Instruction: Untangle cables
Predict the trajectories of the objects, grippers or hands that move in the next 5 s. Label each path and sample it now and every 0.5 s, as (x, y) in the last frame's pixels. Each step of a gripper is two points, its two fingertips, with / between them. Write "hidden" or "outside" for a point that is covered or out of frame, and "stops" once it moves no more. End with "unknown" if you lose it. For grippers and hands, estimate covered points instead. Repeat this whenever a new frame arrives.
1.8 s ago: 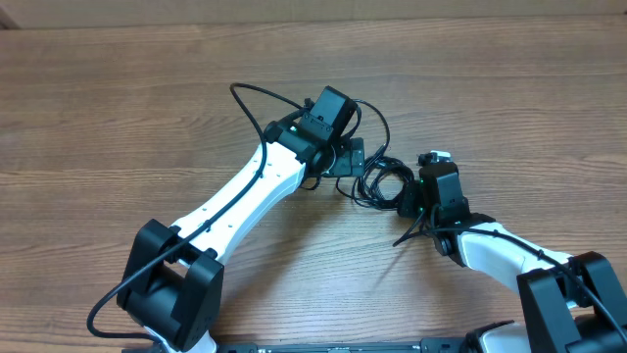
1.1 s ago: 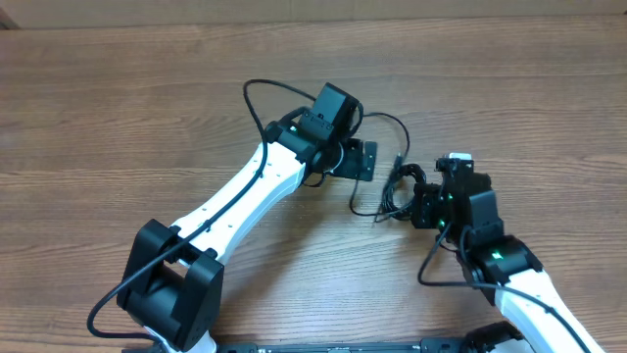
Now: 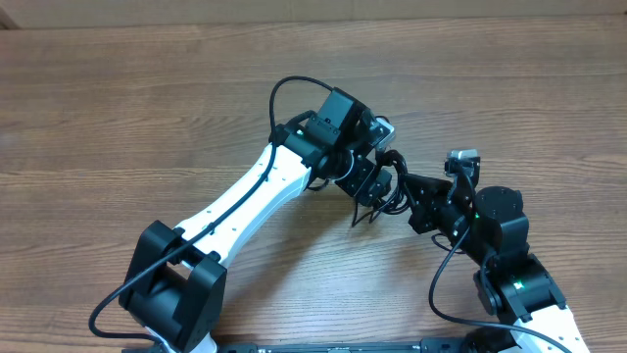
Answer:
tangled black cable bundle: (387, 185) (366, 184) (363, 190) (367, 196) (369, 198) (369, 198) (370, 197) (370, 197) (370, 197) (370, 197) (383, 193)
robot's left gripper: (355, 165)/(388, 191) (315, 145)/(356, 168) (305, 146)/(343, 164) (313, 150)/(343, 163) (307, 147)/(350, 166) stops
robot's right gripper: (404, 177)/(404, 177) (399, 177)/(399, 177) (404, 176)/(405, 176) (400, 186)/(435, 189) (397, 198)/(430, 199) (393, 207)/(422, 209) (395, 199)/(416, 200) (396, 198)/(414, 198) (394, 204)/(405, 204) (399, 202)/(399, 202) (407, 185)/(407, 185)

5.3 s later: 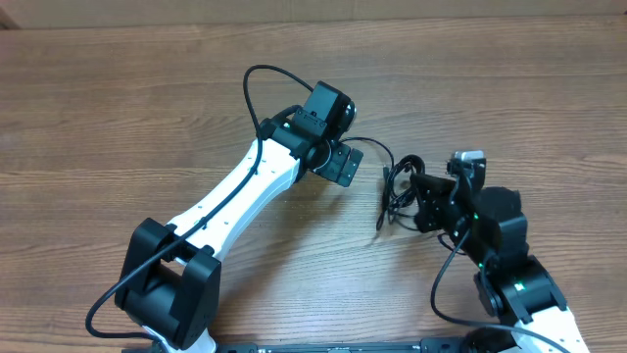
tangled black cable bundle: (400, 187) (389, 209) (389, 209) (389, 209) (389, 209) (389, 209) (388, 209) (392, 207) (411, 199) (424, 207) (424, 219)
robot's right gripper: (415, 176)/(415, 176) (414, 180)/(414, 180) (415, 209)/(434, 210) (410, 222)/(424, 223) (410, 225)/(422, 225) (415, 226)/(421, 226) (415, 227)/(421, 227) (420, 230)/(420, 230) (432, 187)/(432, 187) (463, 198)/(463, 198) (452, 209)/(476, 216)

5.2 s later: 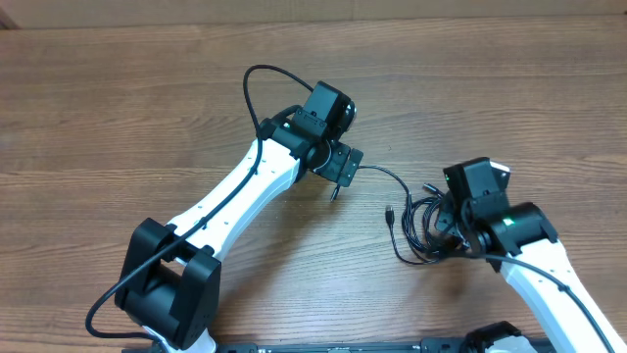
tangled black cable bundle: (424, 225) (425, 226) (425, 226) (420, 224) (415, 223) (409, 214) (401, 195) (399, 185) (404, 192) (403, 213) (403, 213)
robot's left gripper: (307, 148)/(350, 167) (307, 148)/(350, 167) (307, 148)/(350, 167) (307, 148)/(350, 167) (307, 148)/(350, 167) (307, 148)/(350, 167) (307, 148)/(350, 167) (307, 148)/(350, 167) (308, 148)/(350, 167) (327, 163)/(368, 179) (328, 163)/(369, 179)
robot's right gripper: (448, 210)/(472, 218) (445, 219)/(466, 225) (443, 219)/(473, 228) (442, 224)/(467, 232) (437, 230)/(463, 239) (442, 227)/(442, 227) (429, 203)/(430, 203) (427, 171)/(427, 171) (433, 164)/(433, 164) (431, 174)/(442, 175) (415, 202)/(440, 204)

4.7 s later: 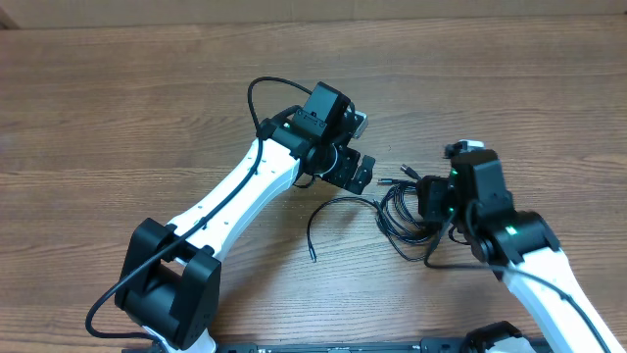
tangled black cable bundle: (403, 213) (403, 213) (403, 213) (403, 213) (403, 213) (401, 213) (390, 211) (378, 195) (392, 189) stops
robot's right gripper: (421, 186)/(446, 188) (419, 208)/(446, 209) (422, 209)/(450, 211) (422, 214)/(449, 216) (428, 218)/(442, 219) (427, 217)/(440, 218) (425, 218)/(425, 218) (402, 179)/(402, 179) (409, 169)/(409, 169) stops

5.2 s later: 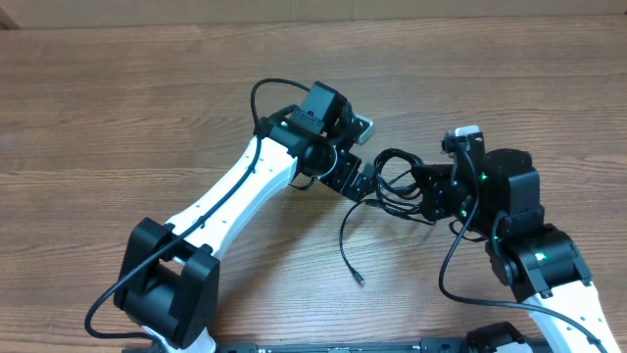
tangled black cable bundle: (397, 188) (391, 188) (378, 187) (374, 180) (370, 173) (364, 161) (350, 130) (355, 135) (360, 140) (373, 152) (384, 157)
robot's left gripper: (337, 168)/(373, 188) (344, 159)/(367, 190) (353, 152)/(369, 188) (355, 151)/(370, 187) (361, 167)/(362, 167) (334, 150)/(334, 150) (320, 126)/(320, 127) (325, 126)/(325, 126) (331, 137)/(331, 137) (342, 149)/(342, 150) (361, 165)/(362, 165)
robot's right gripper: (416, 169)/(416, 169) (411, 169)/(411, 169) (394, 168)/(394, 168) (392, 170)/(392, 170) (392, 170)/(392, 170) (385, 187)/(420, 174) (384, 187)/(423, 178) (382, 168)/(419, 159) (391, 148)/(430, 140) (401, 135)/(444, 131) (416, 125)/(464, 128)

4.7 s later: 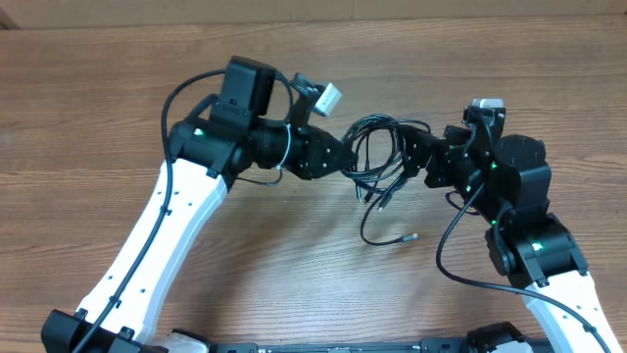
tangled black cable bundle: (379, 157) (386, 157) (389, 156) (356, 156) (299, 160) (300, 161) (318, 172) (332, 182) (343, 191) (355, 200) (361, 203)
robot's left gripper: (355, 159)/(355, 159) (366, 170)/(366, 170) (357, 161)/(357, 161) (321, 166)/(321, 166) (255, 166)/(256, 166) (258, 163)/(258, 163) (287, 163)/(287, 163) (321, 189)/(322, 189) (323, 177)/(323, 178) (330, 184)/(330, 184) (336, 184)/(336, 184)
robot's right gripper: (402, 132)/(446, 129) (427, 121)/(478, 127) (456, 115)/(513, 127) (457, 113)/(518, 122) (507, 107)/(568, 132) (463, 124)/(521, 133) (397, 153)/(444, 141) (374, 188)/(408, 154) (369, 201)/(398, 160) (370, 198)/(392, 161) (374, 188)/(387, 168)

